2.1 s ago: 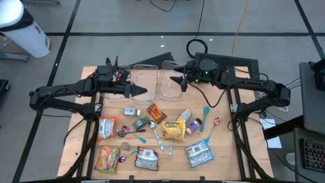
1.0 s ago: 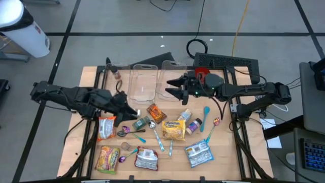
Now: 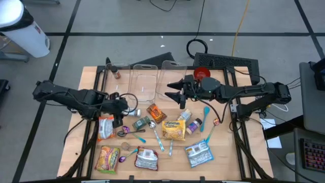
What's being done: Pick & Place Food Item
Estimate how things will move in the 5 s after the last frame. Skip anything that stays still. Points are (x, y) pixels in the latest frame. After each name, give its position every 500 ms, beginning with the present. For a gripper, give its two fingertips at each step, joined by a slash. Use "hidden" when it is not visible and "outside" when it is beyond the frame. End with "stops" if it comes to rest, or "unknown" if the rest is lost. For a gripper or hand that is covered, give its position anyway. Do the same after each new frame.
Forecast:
orange spice bottle with black cap: (116, 73) (116, 73) (116, 73) (116, 73) (115, 73) (113, 75) (113, 83) (114, 96) stops
gray spice jar with white cap: (132, 112) (132, 112) (132, 112) (132, 112) (133, 114) (136, 119) (137, 120) (136, 120) (135, 117) stops
green spice jar: (141, 123) (141, 123) (141, 123) (141, 123) (142, 124) (144, 128) (145, 131) (146, 134) stops
silver spoon: (156, 135) (156, 135) (156, 135) (156, 135) (158, 137) (160, 142) (163, 147) (165, 150) stops
robot's left gripper: (126, 109)/(127, 115) (127, 104)/(128, 115) (129, 106)/(129, 115) (129, 109)/(129, 117) (129, 109)/(130, 116) (131, 113)/(132, 119) (138, 117)/(138, 123) (132, 116)/(133, 122) (132, 109)/(133, 116) (132, 108)/(134, 115) (123, 95)/(127, 101)
robot's right gripper: (165, 93)/(167, 86) (161, 93)/(164, 85) (171, 80)/(174, 72) (172, 77)/(175, 69) (172, 77)/(175, 69) (172, 77)/(175, 70) (172, 77)/(175, 70) (172, 78)/(175, 71) stops

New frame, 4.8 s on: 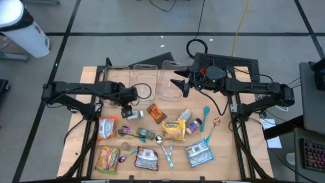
orange spice bottle with black cap: (114, 96) (114, 96) (114, 96) (114, 96) (114, 96) (114, 96) (114, 96) (114, 93) (120, 83) (138, 66) (151, 62)
robot's left gripper: (127, 100)/(129, 107) (118, 91)/(123, 95) (109, 88)/(116, 90) (107, 94)/(117, 96) (111, 93)/(118, 95) (110, 94)/(117, 97) (111, 95)/(116, 97) (110, 92)/(115, 95) (117, 79)/(122, 81) (138, 60)/(142, 60) (156, 53)/(158, 53)
robot's right gripper: (171, 80)/(174, 72) (171, 80)/(174, 72) (171, 81)/(174, 74) (171, 79)/(175, 72) (171, 79)/(175, 71) (172, 80)/(175, 72) (172, 80)/(175, 72) (172, 80)/(175, 72) (172, 80)/(175, 72) (166, 81)/(170, 72) (163, 77)/(169, 68)

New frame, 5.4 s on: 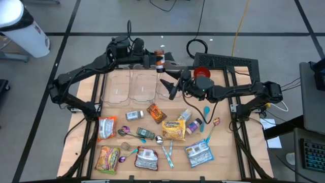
orange spice bottle with black cap: (160, 61) (163, 66) (164, 65) (164, 65) (164, 68) (165, 71) (165, 72) (167, 80) (166, 86) (165, 88) (164, 88)
robot's left gripper: (161, 56)/(163, 58) (164, 61)/(166, 64) (165, 59)/(166, 63) (164, 60)/(166, 64) (163, 64)/(165, 68) (163, 66)/(165, 71) (163, 65)/(165, 74) (163, 66)/(165, 75) (162, 71)/(163, 81) (166, 80)/(166, 90) (163, 83)/(163, 93)
robot's right gripper: (161, 79)/(166, 71) (161, 75)/(164, 70) (161, 76)/(163, 71) (161, 76)/(163, 72) (163, 78)/(166, 73) (167, 81)/(169, 76) (167, 82)/(169, 77) (171, 89)/(172, 84) (172, 94)/(172, 88) (170, 95)/(170, 89) (169, 94)/(169, 88)

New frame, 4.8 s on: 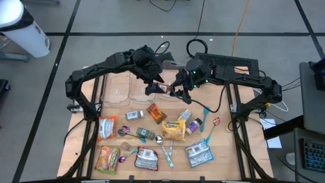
orange spice bottle with black cap: (165, 89) (164, 87) (164, 86) (164, 86) (164, 79) (169, 67) (179, 68) (182, 70) stops
robot's left gripper: (163, 82)/(164, 93) (163, 83)/(163, 92) (163, 85)/(163, 91) (163, 85)/(163, 91) (163, 80)/(163, 85) (170, 66)/(169, 71) (181, 68)/(179, 73) (185, 71)/(183, 76) (186, 74)/(184, 79) (186, 74)/(184, 80) (182, 70)/(180, 77)
robot's right gripper: (170, 95)/(170, 88) (169, 94)/(169, 87) (169, 94)/(169, 87) (170, 94)/(169, 86) (177, 83)/(177, 73) (181, 75)/(182, 67) (182, 76)/(184, 67) (185, 74)/(186, 65) (185, 74)/(186, 68) (185, 73)/(186, 67) (186, 70)/(188, 65)

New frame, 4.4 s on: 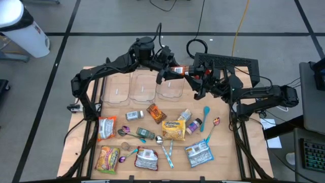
orange spice bottle with black cap: (183, 71) (183, 71) (183, 71) (179, 73) (177, 73) (177, 73) (177, 74) (176, 76) (173, 77) stops
robot's left gripper: (186, 73)/(184, 79) (183, 71)/(181, 78) (171, 59)/(171, 67) (170, 65)/(170, 72) (170, 69)/(170, 75) (172, 72)/(172, 77) (169, 67)/(170, 74) (167, 68)/(168, 78) (170, 65)/(171, 75) (171, 66)/(171, 76) (171, 68)/(171, 76)
robot's right gripper: (185, 74)/(186, 68) (187, 70)/(188, 64) (185, 73)/(186, 67) (180, 75)/(181, 70) (179, 74)/(179, 68) (177, 73)/(178, 67) (177, 74)/(178, 68) (176, 75)/(177, 70) (172, 78)/(172, 73) (170, 78)/(170, 73) (170, 79)/(169, 74)

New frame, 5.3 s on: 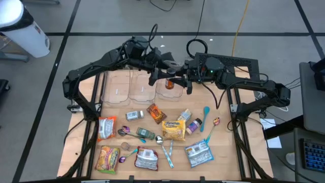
orange spice bottle with black cap: (171, 78) (171, 78) (170, 78) (171, 76) (170, 76) (170, 75) (170, 75) (170, 75) (170, 75) (166, 71) (156, 63)
robot's left gripper: (171, 69)/(171, 76) (172, 70)/(172, 76) (172, 69)/(172, 75) (171, 68)/(171, 73) (171, 70)/(170, 71) (172, 67)/(172, 75) (176, 67)/(176, 77) (177, 68)/(177, 76) (178, 68)/(178, 75) (177, 65)/(178, 72) (160, 50)/(161, 57)
robot's right gripper: (170, 79)/(169, 74) (170, 79)/(169, 75) (170, 80)/(169, 74) (171, 77)/(170, 71) (171, 76)/(171, 71) (171, 75)/(171, 70) (170, 76)/(170, 70) (170, 76)/(170, 70) (170, 76)/(170, 71) (170, 76)/(170, 70) (174, 71)/(174, 65)

